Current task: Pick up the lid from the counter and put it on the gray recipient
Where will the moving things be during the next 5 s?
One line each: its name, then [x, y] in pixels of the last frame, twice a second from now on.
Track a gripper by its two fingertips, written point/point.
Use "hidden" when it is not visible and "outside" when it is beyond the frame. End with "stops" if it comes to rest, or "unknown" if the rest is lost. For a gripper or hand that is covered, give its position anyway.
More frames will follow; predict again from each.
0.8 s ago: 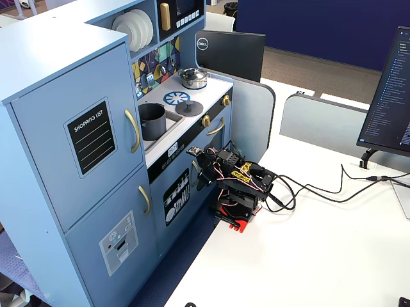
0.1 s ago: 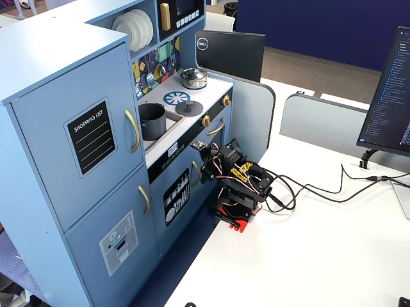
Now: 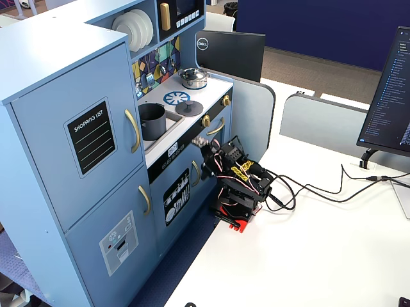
gray pot lid: [189, 108] [189, 108] [189, 108] [189, 108] [189, 108] [189, 108] [187, 104] [185, 97] [183, 91] [171, 96] [159, 101]
black robot gripper: [201, 180]/[204, 178] [199, 136]/[205, 135] [192, 115]/[204, 112] [186, 106]/[201, 102] [181, 105]/[196, 101] [180, 104]/[191, 101] [179, 100]/[188, 97] [178, 94]/[185, 91] [177, 87]/[183, 84] [164, 93]/[169, 89] [151, 98]/[155, 94]

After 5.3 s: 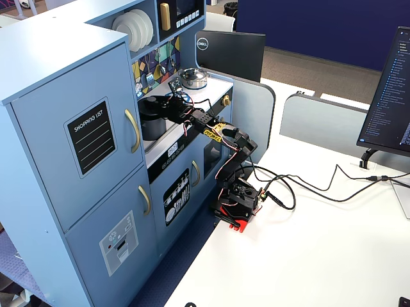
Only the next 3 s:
black robot gripper: [143, 102]/[147, 97] [142, 106]/[146, 102] [140, 109]/[146, 102] [159, 125]/[165, 118] [176, 145]/[182, 139] [185, 164]/[189, 160] [194, 182]/[196, 180]

